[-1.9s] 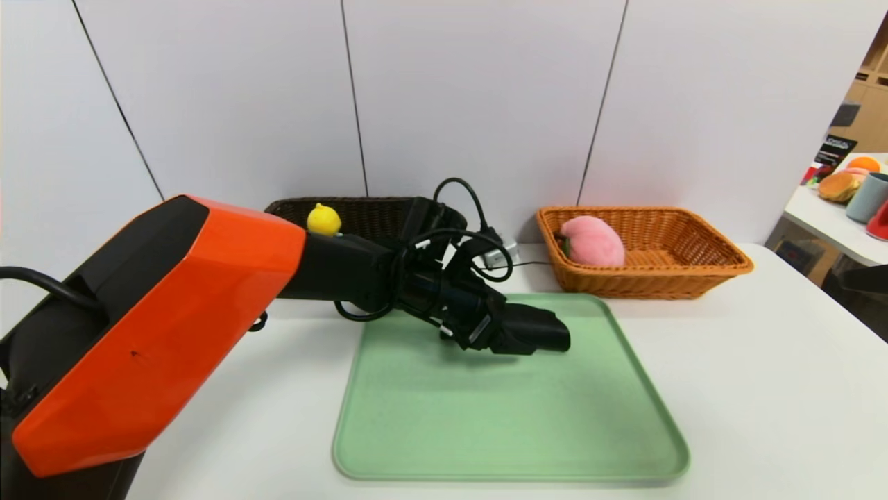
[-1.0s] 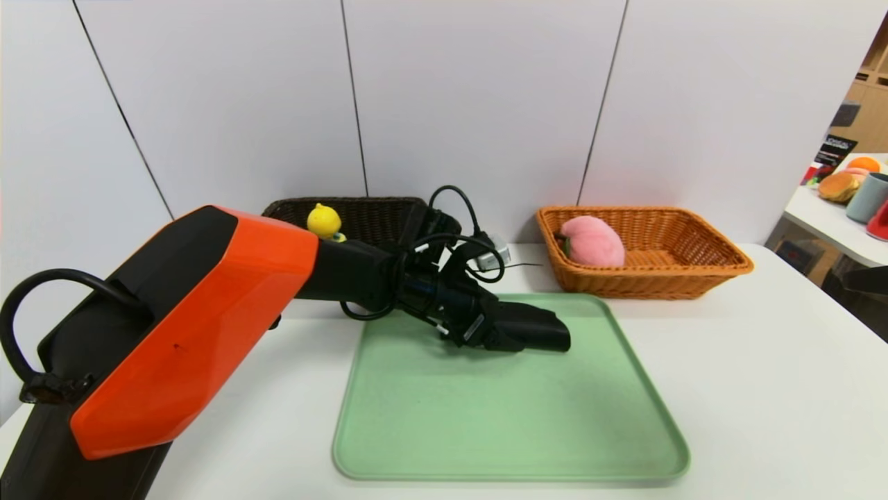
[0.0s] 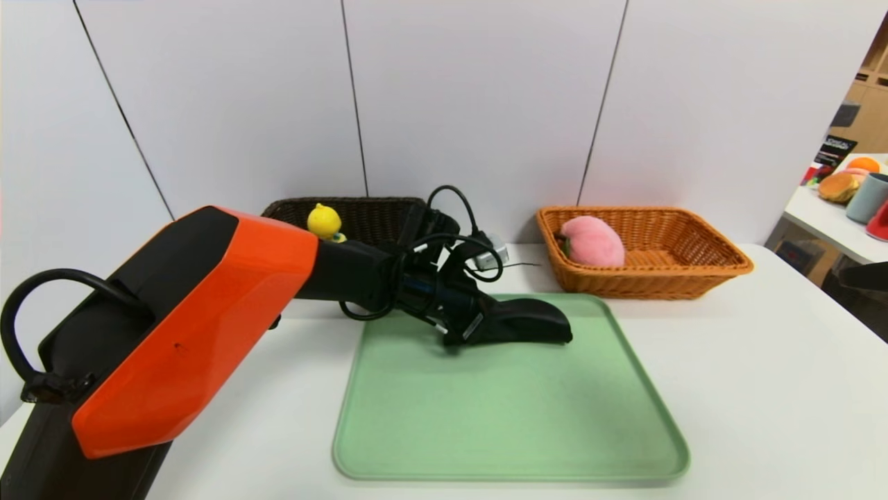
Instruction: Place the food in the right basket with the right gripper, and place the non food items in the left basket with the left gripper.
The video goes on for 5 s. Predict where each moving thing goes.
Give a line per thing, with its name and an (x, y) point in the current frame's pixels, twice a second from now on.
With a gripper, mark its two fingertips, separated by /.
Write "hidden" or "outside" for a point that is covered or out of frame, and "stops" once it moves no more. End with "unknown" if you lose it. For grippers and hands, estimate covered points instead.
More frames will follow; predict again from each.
black glasses case: (509, 321) (510, 322) (513, 342) (516, 372) (518, 387) stops
robot's left gripper: (501, 311)/(516, 333) (502, 311)/(515, 329) (510, 311)/(518, 322) (520, 286)/(521, 288) (515, 276)/(516, 277) (513, 273)/(514, 274) (504, 269)/(517, 283) (502, 267)/(538, 301) (501, 292)/(555, 333) (496, 312)/(559, 353) (491, 331)/(552, 374)
robot's right gripper: (851, 288)/outside (852, 287)/outside (844, 300)/outside (831, 308)/outside (832, 309)/outside (833, 316)/outside (833, 317)/outside stops

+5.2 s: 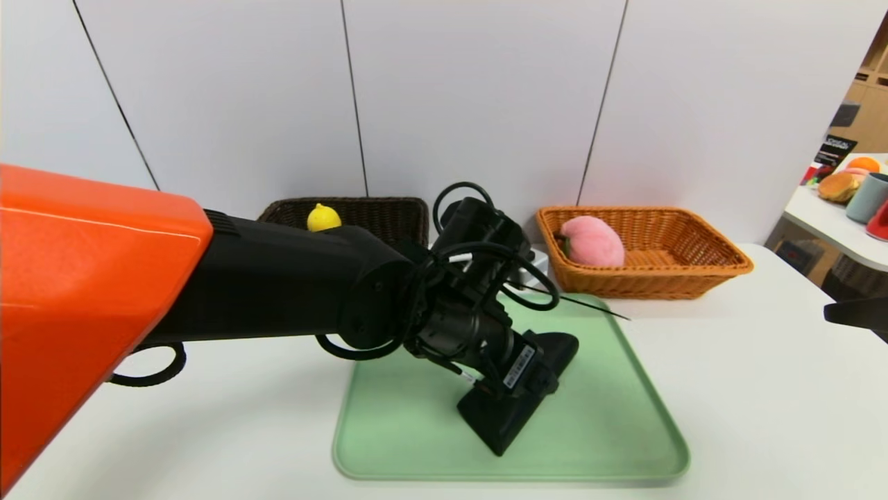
robot's left gripper: (493, 337)/(554, 381) (497, 348)/(558, 394) (495, 355)/(554, 401) (495, 360)/(553, 406) (494, 358)/(551, 404) (495, 359)/(551, 405) (495, 361)/(551, 407) (495, 361)/(550, 408) (494, 363)/(548, 409) (498, 365)/(545, 405) (508, 373)/(533, 394)
robot's right gripper: (836, 324)/outside (841, 329)/outside (844, 333)/outside (844, 335)/outside (850, 341)/outside stops

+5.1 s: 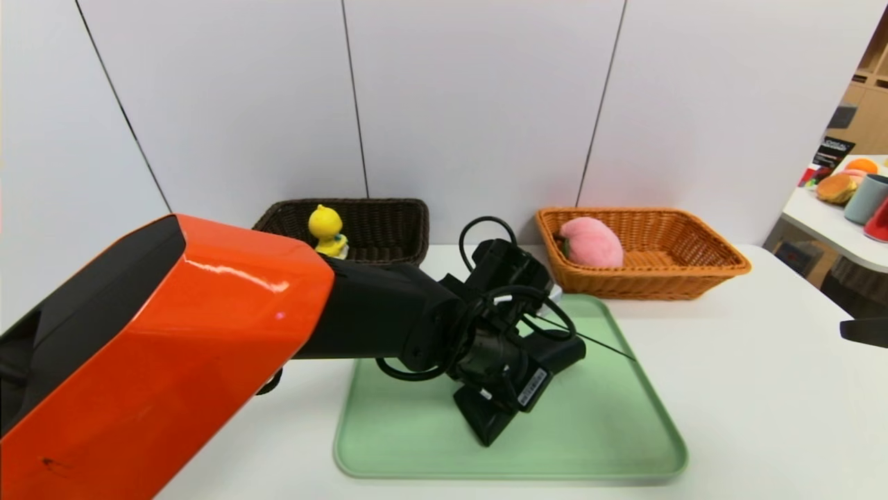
black glasses case: (516, 382) (514, 383) (516, 342) (511, 305) (432, 231) (374, 185) (367, 198) (369, 216) (372, 222) (376, 226) (380, 229)
robot's left gripper: (508, 372)/(533, 393) (509, 363)/(533, 382) (513, 320)/(531, 332) (500, 271)/(521, 281) (408, 180)/(426, 184) (361, 183)/(376, 184) (357, 196)/(371, 196) (360, 212)/(373, 213) (353, 215)/(381, 216) (346, 214)/(388, 215) (338, 187)/(389, 189)
robot's right gripper: (853, 341)/outside (859, 344)/outside (857, 355)/outside (853, 365)/outside (853, 366)/outside (853, 368)/outside (858, 378)/outside stops

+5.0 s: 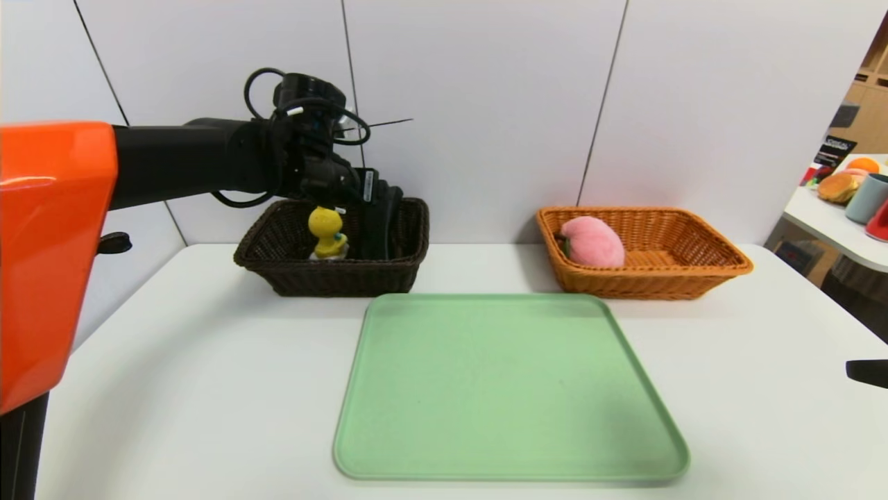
robot's left gripper: (338, 187)/(389, 189) (315, 178)/(376, 188) (242, 155)/(318, 161) (104, 245)/(199, 256) outside/(89, 343) outside/(28, 426) outside/(1, 489) outside outside outside outside
robot's right gripper: (860, 382)/outside (874, 396)/outside outside outside outside outside outside outside outside outside outside

